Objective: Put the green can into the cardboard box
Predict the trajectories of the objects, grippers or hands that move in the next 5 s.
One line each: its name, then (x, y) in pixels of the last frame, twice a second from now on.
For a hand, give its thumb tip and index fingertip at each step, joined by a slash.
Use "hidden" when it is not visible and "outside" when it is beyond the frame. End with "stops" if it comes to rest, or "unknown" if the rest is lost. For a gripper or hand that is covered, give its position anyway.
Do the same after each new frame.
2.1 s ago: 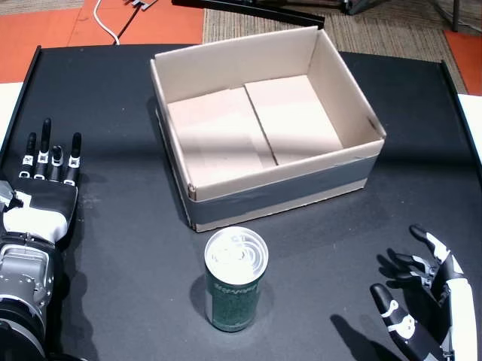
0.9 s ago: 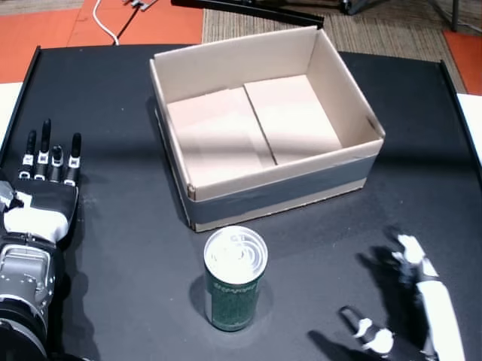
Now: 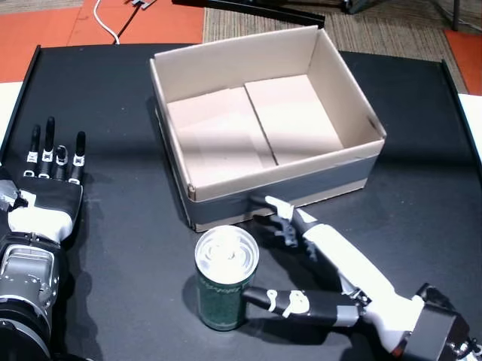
green can: (225, 278) (227, 277) (218, 273) (206, 266) (202, 266) (198, 265) (185, 267) (171, 253) (167, 223) (160, 98) (215, 4)
left robot hand: (0, 151)/(37, 127) (0, 151)/(37, 128) (0, 147)/(39, 127) (3, 142)/(43, 126) (8, 142)/(44, 127) (13, 143)/(46, 127) (17, 142)/(48, 125) (17, 142)/(48, 125) (16, 142)/(47, 127) (17, 141)/(48, 120) (11, 136)/(48, 119)
right robot hand: (246, 293)/(252, 199) (249, 293)/(242, 214) (233, 285)/(224, 210) (202, 284)/(190, 209) (184, 290)/(171, 222) (167, 295)/(152, 235) (145, 298)/(147, 251) (128, 284)/(150, 241) (123, 259)/(143, 207) (114, 152)/(111, 134) (130, 6)/(154, 0)

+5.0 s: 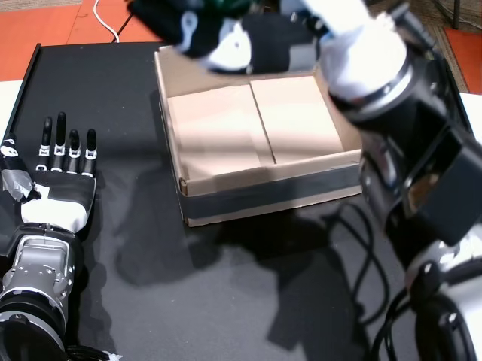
green can: (215, 4) hidden hidden hidden (247, 47) (246, 76) (244, 106) (214, 119) stops
left robot hand: (11, 136)/(48, 119) (4, 133)/(49, 116) (1, 135)/(50, 114) (1, 132)/(58, 116) (8, 134)/(63, 117) (8, 133)/(63, 116) (9, 132)/(63, 115) (8, 132)/(62, 117) (8, 133)/(60, 117) (5, 135)/(59, 117) (3, 136)/(55, 118)
right robot hand: (130, 6)/(154, 0) outside outside outside (202, 66)/(230, 41) (206, 69)/(235, 45) (209, 73)/(241, 49) (202, 92)/(245, 48) (203, 88)/(245, 45) (265, 41)/(290, 11) (330, 77)/(353, 41)

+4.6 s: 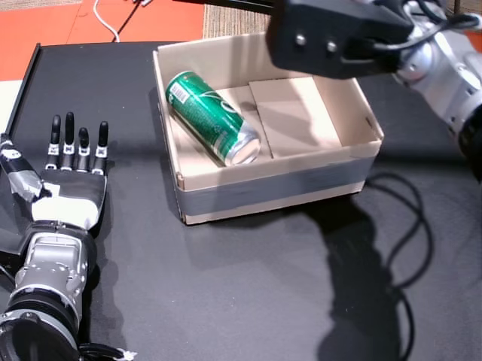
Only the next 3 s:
left robot hand: (4, 135)/(56, 117) (2, 136)/(55, 119) (1, 137)/(53, 122) (0, 138)/(51, 123) (0, 139)/(45, 123) (0, 147)/(33, 123) (0, 148)/(33, 123)
right robot hand: (279, 41)/(305, 11) (349, 90)/(370, 51) (419, 138)/(434, 91) (468, 196)/(480, 139) (452, 278)/(478, 208) (355, 314)/(422, 225) (359, 305)/(422, 221)

